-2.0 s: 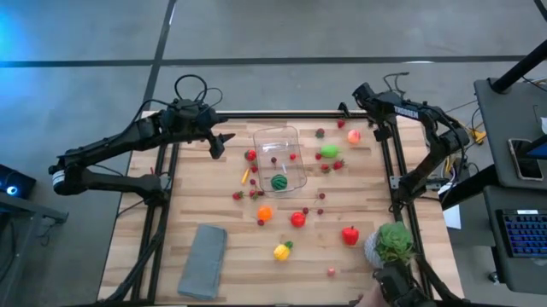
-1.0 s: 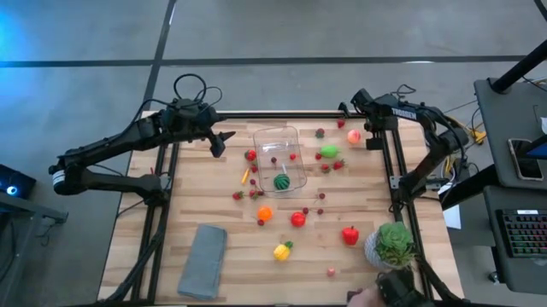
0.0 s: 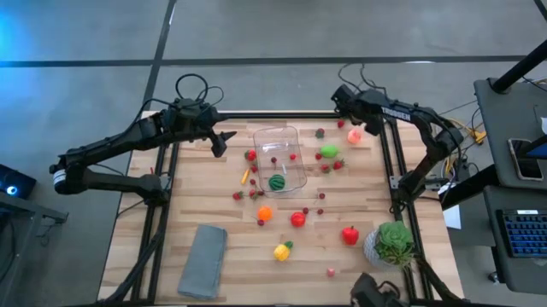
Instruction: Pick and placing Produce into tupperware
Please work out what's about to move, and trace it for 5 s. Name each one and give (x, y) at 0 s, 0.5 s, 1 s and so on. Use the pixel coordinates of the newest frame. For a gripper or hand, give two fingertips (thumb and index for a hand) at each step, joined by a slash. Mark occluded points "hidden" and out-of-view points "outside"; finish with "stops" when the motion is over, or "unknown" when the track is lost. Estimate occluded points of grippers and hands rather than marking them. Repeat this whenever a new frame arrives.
human hand: outside outside (365, 294)/(386, 291) (369, 291)/(393, 289) (366, 291)/(389, 290) (346, 292)/(366, 286) (336, 292)/(355, 280) (344, 286)/(362, 280) (350, 277)/(367, 283) (356, 274)/(373, 281) outside
robot's left gripper: (228, 118)/(235, 130) (228, 117)/(235, 130) (226, 117)/(233, 130) (226, 117)/(233, 130) (225, 118)/(232, 131) (225, 118)/(232, 131) (223, 118)/(230, 131) (228, 120)/(236, 132) (237, 118)/(244, 129) (242, 116)/(250, 127) (243, 116)/(251, 128)
robot's right gripper: (351, 116)/(367, 125) (357, 119)/(374, 121) (357, 123)/(374, 123) (364, 123)/(380, 124) (365, 125)/(374, 126) (360, 121)/(366, 127) (363, 123)/(364, 132) (361, 124)/(360, 133) (371, 132)/(366, 139) (373, 132)/(368, 139) (372, 121)/(370, 130)

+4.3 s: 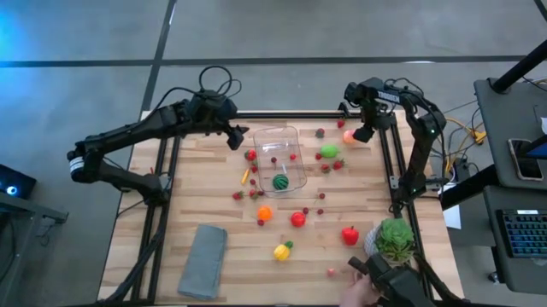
peach: (350, 136) (350, 136) (350, 136) (351, 136) (356, 135) (361, 134) (364, 131) (358, 123) stops
human hand: (356, 274)/(373, 281) outside outside outside outside outside outside (373, 298)/(395, 298) outside outside outside
robot's right gripper: (375, 131)/(370, 138) (373, 131)/(370, 138) (374, 101)/(377, 111) (331, 95)/(340, 98) (332, 103)/(342, 103) (345, 132)/(354, 131) (360, 129)/(370, 129) (352, 124)/(361, 124) (350, 127)/(359, 126) (358, 125)/(368, 123) (346, 120)/(364, 121)

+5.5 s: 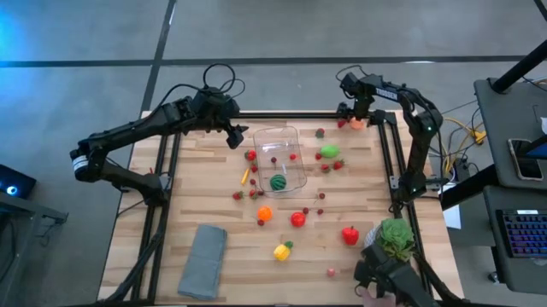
peach: (356, 123) (357, 123) (356, 124) (319, 137) (290, 149) (273, 153) (266, 153) stops
dark red cherry: (273, 160) (273, 160) (273, 160) (273, 160) hidden (266, 159) (263, 163) stops
human hand: (364, 292)/(385, 294) (364, 290)/(385, 293) (363, 293)/(385, 295) outside outside outside (370, 301)/(385, 298) (361, 302)/(375, 289) (357, 301)/(364, 289) (352, 300)/(358, 285) (355, 302)/(366, 290)
robot's right gripper: (350, 123)/(366, 126) (352, 121)/(365, 125) (349, 123)/(360, 126) (315, 133)/(327, 134) (282, 154)/(295, 151) (313, 136)/(331, 135) (360, 126)/(376, 129) (360, 123)/(369, 135) (349, 117)/(357, 130) (339, 93)/(353, 100) (377, 113)/(379, 127)

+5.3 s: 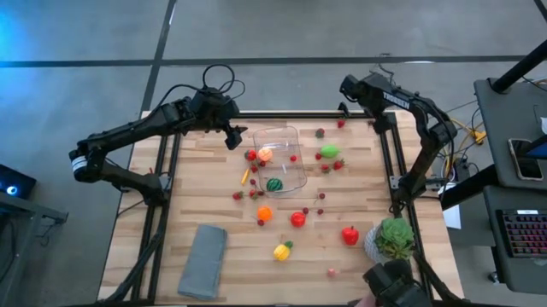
red strawberry: (341, 123) (341, 123) (341, 123) (341, 123) (341, 123) (341, 123) (341, 123) (349, 130) (362, 141) (374, 153) (371, 157)
potted succulent: (390, 241) (389, 241) (389, 241) (389, 240) (387, 239) (385, 237) (385, 237) (386, 236) (386, 234) (386, 231) (384, 223)
human hand: (358, 303)/(373, 294) (359, 297)/(375, 288) (359, 291)/(378, 281) (360, 287)/(379, 276) (359, 298)/(374, 289) outside outside outside outside (370, 285)/(391, 281) (370, 278)/(391, 275)
robot's right gripper: (378, 109)/(384, 122) (378, 135)/(379, 148) (374, 126)/(376, 138) (378, 126)/(378, 138) (370, 123)/(375, 134) (342, 123)/(355, 126) (356, 115)/(369, 119) (318, 88)/(326, 95) (325, 114)/(335, 118) (344, 112)/(356, 111) (343, 105)/(355, 104)

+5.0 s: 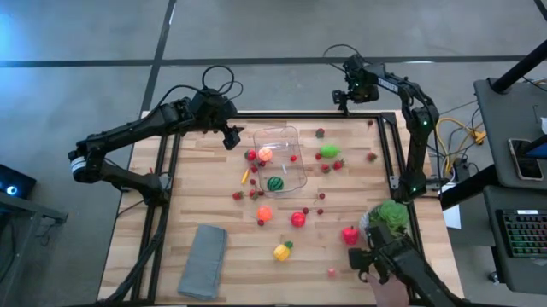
human hand: (370, 278)/(391, 275) (371, 280)/(393, 284) (369, 284)/(391, 288) (365, 291)/(383, 288) (357, 292)/(378, 285) (353, 286)/(376, 278) (353, 285)/(373, 274) (351, 287)/(372, 274) (350, 277)/(373, 268) (354, 275)/(374, 271) (346, 282)/(368, 275)
robot's left gripper: (235, 114)/(243, 127) (235, 114)/(243, 127) (235, 115)/(243, 127) (235, 115)/(242, 128) (235, 115)/(242, 128) (233, 118)/(239, 131) (230, 122)/(236, 134) stops
robot's right gripper: (343, 105)/(355, 104) (356, 110)/(369, 112) (362, 118)/(373, 124) (367, 127)/(374, 135) (376, 126)/(380, 136) (376, 124)/(379, 134) (376, 123)/(378, 134) (363, 117)/(371, 126) (367, 118)/(368, 129) (374, 126)/(370, 137) (364, 131)/(363, 142)

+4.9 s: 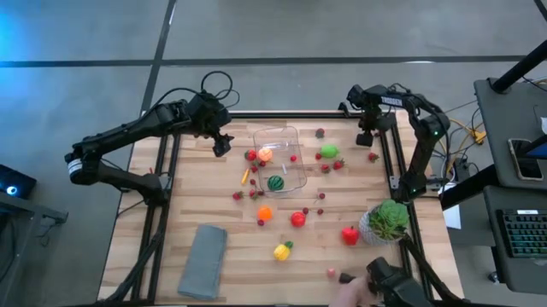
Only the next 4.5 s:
human hand: (348, 282)/(370, 275) (351, 288)/(372, 283) (356, 293)/(375, 290) outside outside outside outside outside (348, 297)/(350, 281) (357, 293)/(369, 280)
robot's left gripper: (227, 123)/(233, 136) (226, 124)/(231, 137) (227, 124)/(232, 137) (232, 122)/(238, 135) (240, 118)/(246, 130) (238, 115)/(241, 128) (212, 123)/(216, 134) (204, 130)/(211, 140) (210, 147)/(217, 155) (211, 149)/(218, 157)
robot's right gripper: (365, 134)/(363, 144) (386, 122)/(387, 133) (381, 131)/(383, 142) (374, 134)/(378, 144) (373, 134)/(376, 144) (373, 134)/(376, 144) (373, 134)/(376, 144) (373, 134)/(376, 144) (371, 133)/(374, 144) (371, 129)/(375, 139)

